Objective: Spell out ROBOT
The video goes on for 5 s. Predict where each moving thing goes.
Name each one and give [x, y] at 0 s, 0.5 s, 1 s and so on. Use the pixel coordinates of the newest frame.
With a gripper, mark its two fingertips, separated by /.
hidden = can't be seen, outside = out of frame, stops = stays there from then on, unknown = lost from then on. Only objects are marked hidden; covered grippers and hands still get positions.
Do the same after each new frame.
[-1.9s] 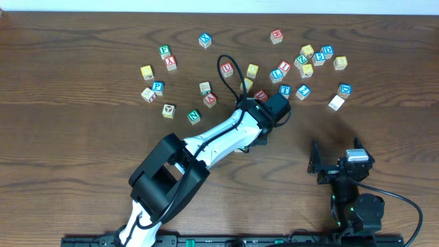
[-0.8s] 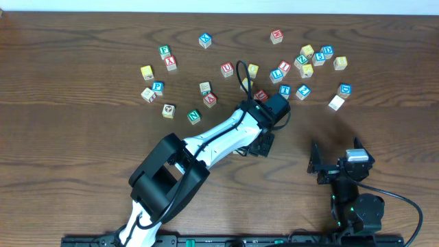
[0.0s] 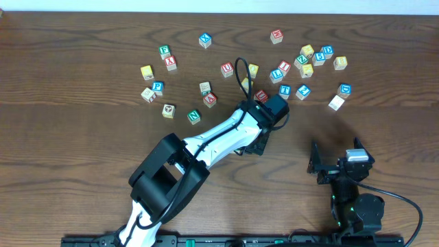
green B letter block: [237, 146] [235, 146] [231, 146] [222, 144] [220, 144] stops
robot's left gripper: [243, 145]/[244, 145] [240, 146]/[241, 146] [236, 147]/[237, 147] [229, 142]/[230, 142] [230, 141]/[231, 142] [227, 142]/[228, 142] [226, 143]/[227, 143] [234, 135]/[235, 135] [230, 120]/[231, 120] [218, 127]/[219, 127] [215, 132]/[216, 132]

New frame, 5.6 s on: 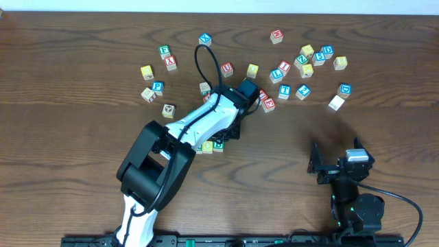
robot's left gripper: [215, 136]/[216, 136] [216, 137]/[218, 137] [217, 137]/[218, 137] [221, 131]/[222, 131] [234, 143]/[235, 143] [231, 143]/[232, 143] [225, 139]/[226, 139] [223, 140]/[224, 141] [225, 139]/[225, 139] [234, 130]/[235, 131] [230, 110]/[231, 110]

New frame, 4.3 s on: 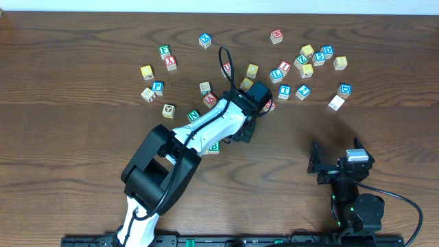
robot's left gripper: [232, 132]/[233, 133] [239, 124]/[240, 124] [175, 87]/[177, 87] [135, 87]/[147, 87] [124, 87]/[161, 88] stops
robot's right gripper: [314, 141]/[352, 138] [314, 141]/[352, 138] [314, 141]/[352, 138] [314, 141]/[352, 138] [314, 141]/[352, 138] [306, 141]/[343, 128] [282, 90]/[313, 75] [252, 69]/[278, 59] [233, 45]/[265, 43] [239, 67]/[263, 74] [245, 69]/[265, 76]

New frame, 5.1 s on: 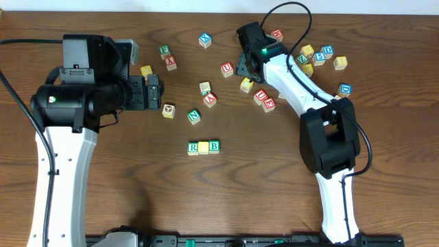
robot's right gripper: [245, 66]/[265, 73] [247, 63]/[267, 70] [248, 65]/[266, 71] [248, 68]/[265, 74] [254, 70]/[260, 72] [255, 65]/[261, 66] [263, 63]/[270, 64] [254, 106]/[261, 106] [248, 144]/[254, 145] [240, 155]/[246, 156] [232, 148]/[238, 149]

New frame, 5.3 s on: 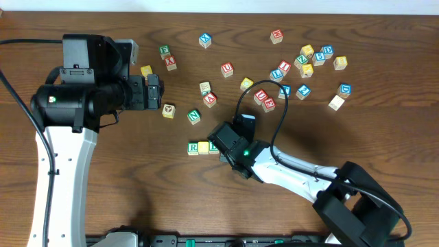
robot's right gripper: [234, 146]/[239, 147] [231, 145]/[237, 146] [227, 147]/[233, 147] [225, 148]/[233, 148] [222, 149]/[235, 150] [223, 149]/[236, 150] [225, 149]/[238, 150] [220, 144]/[233, 145] [226, 133]/[237, 133] [249, 143]/[249, 143] [241, 152]/[241, 152]

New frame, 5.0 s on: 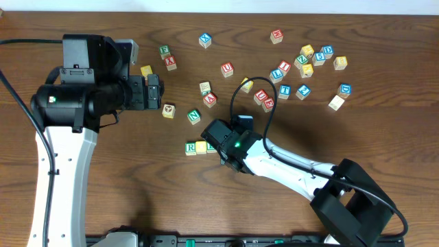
robot's right gripper: [241, 152]/[241, 152] [237, 150]/[237, 150] [233, 147]/[233, 147] [231, 145]/[231, 145] [229, 143]/[229, 143] [222, 132]/[222, 132] [217, 135]/[217, 135] [217, 135]/[217, 135] [218, 128]/[218, 128] [213, 127]/[213, 127] [209, 133]/[209, 133]

